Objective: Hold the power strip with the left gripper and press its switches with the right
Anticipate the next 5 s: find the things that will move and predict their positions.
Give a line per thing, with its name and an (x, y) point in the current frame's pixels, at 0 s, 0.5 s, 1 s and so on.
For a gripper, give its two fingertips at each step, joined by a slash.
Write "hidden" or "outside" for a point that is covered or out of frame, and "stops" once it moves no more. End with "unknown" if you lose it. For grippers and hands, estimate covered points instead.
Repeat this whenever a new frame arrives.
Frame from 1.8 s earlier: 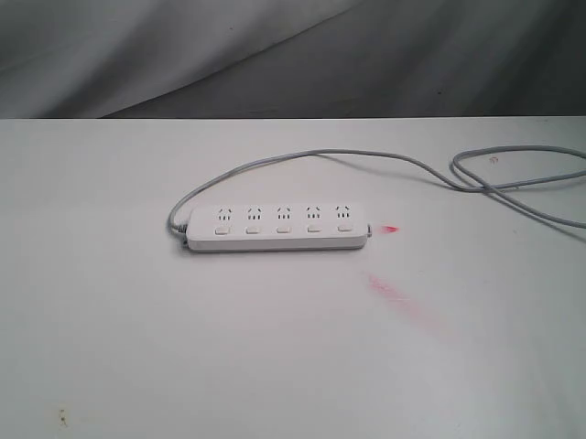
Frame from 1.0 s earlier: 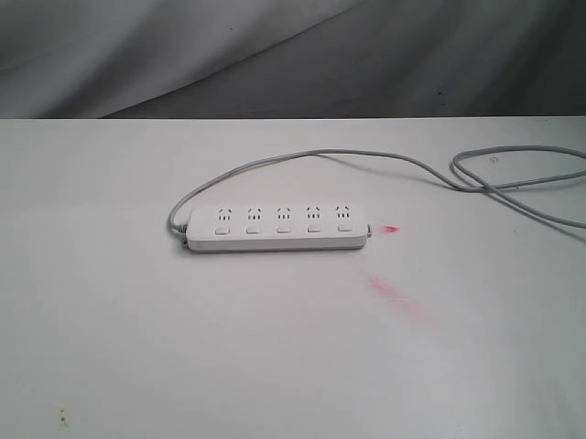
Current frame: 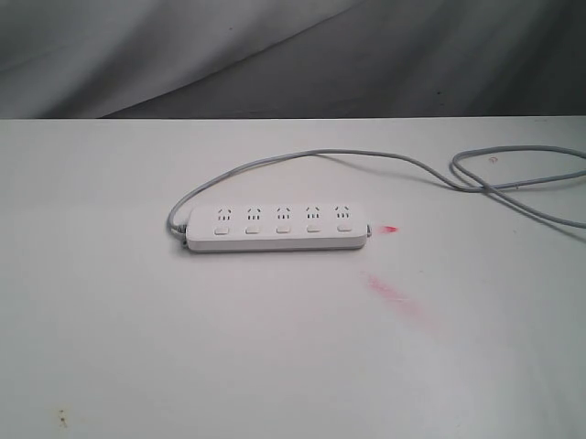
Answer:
left gripper: outside outside outside outside outside (11, 82)/(11, 73) (32, 123)/(33, 114) (109, 129)/(111, 121) (155, 156)/(165, 133) (162, 204)/(181, 156) (183, 227)/(201, 181)

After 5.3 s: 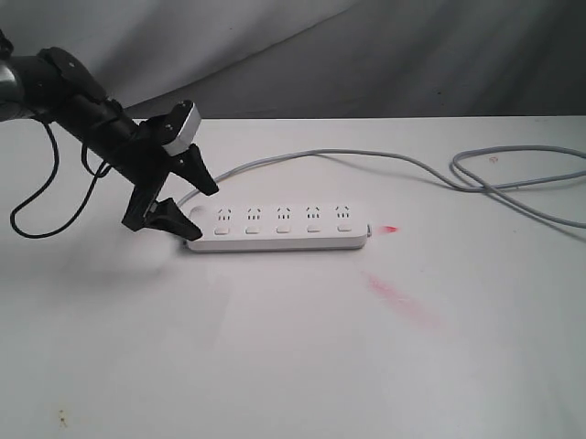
left gripper: (201, 236)/(217, 191) (205, 241)/(218, 197) (210, 246)/(220, 202) (210, 250)/(216, 202) stops

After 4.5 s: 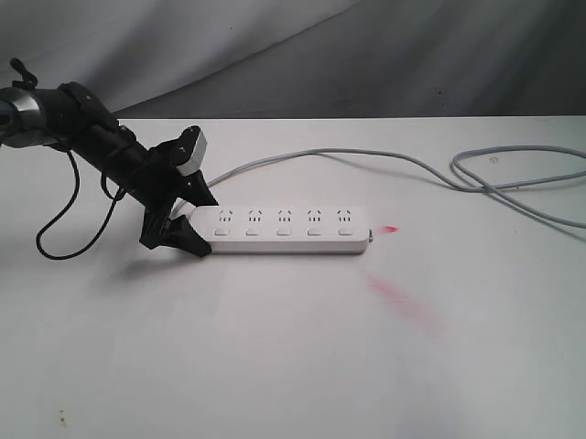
right gripper: outside outside (382, 101)/(378, 91) (304, 158)/(299, 150) (252, 198)/(247, 191) (240, 205)/(235, 198) (235, 209)/(229, 202) (229, 218)/(223, 211) (223, 226)/(217, 220) (220, 231)/(214, 225) (217, 233)/(211, 227)

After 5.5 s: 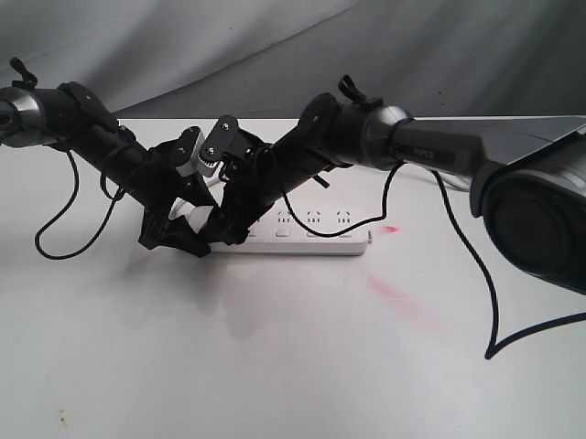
right gripper: (204, 241)/(199, 236) (207, 236)/(201, 229) (210, 230)/(204, 223) (217, 231)/(212, 224) (219, 231)/(214, 225) (221, 231)/(215, 225) (221, 231)/(215, 225) (249, 222)/(244, 216) (251, 234)/(245, 228) (247, 230)/(241, 224) (243, 231)/(237, 225)

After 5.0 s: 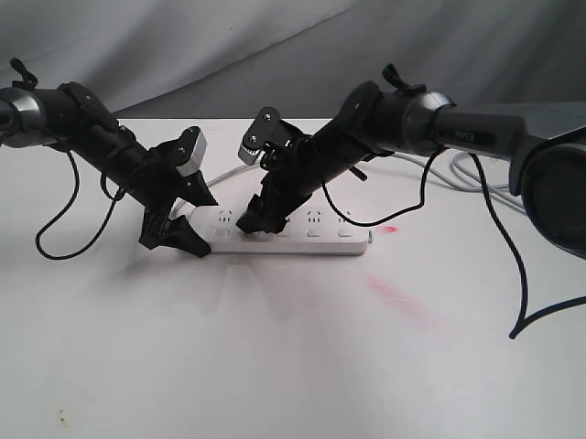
right gripper: (243, 231)/(237, 225) (246, 232)/(240, 226) (253, 228)/(248, 222) (255, 207)/(250, 201) (281, 215)/(275, 208) (283, 227)/(277, 220) (276, 234)/(270, 227) (279, 232)/(274, 226) (277, 235)/(271, 229) (295, 216)/(290, 210) (313, 232)/(308, 226)

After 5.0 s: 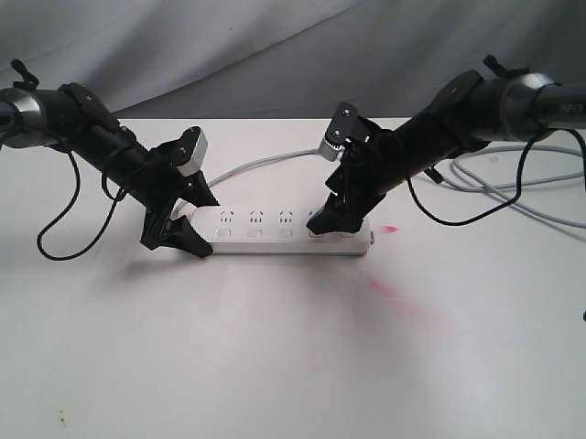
right gripper: (313, 232)/(308, 226) (312, 231)/(306, 224) (307, 234)/(301, 227) (307, 234)/(301, 227) (309, 233)/(303, 226) (319, 227)/(313, 219) (341, 213)/(336, 206) (350, 215)/(344, 208) (348, 231)/(343, 224) (345, 233)/(340, 226) (339, 233)/(333, 225)

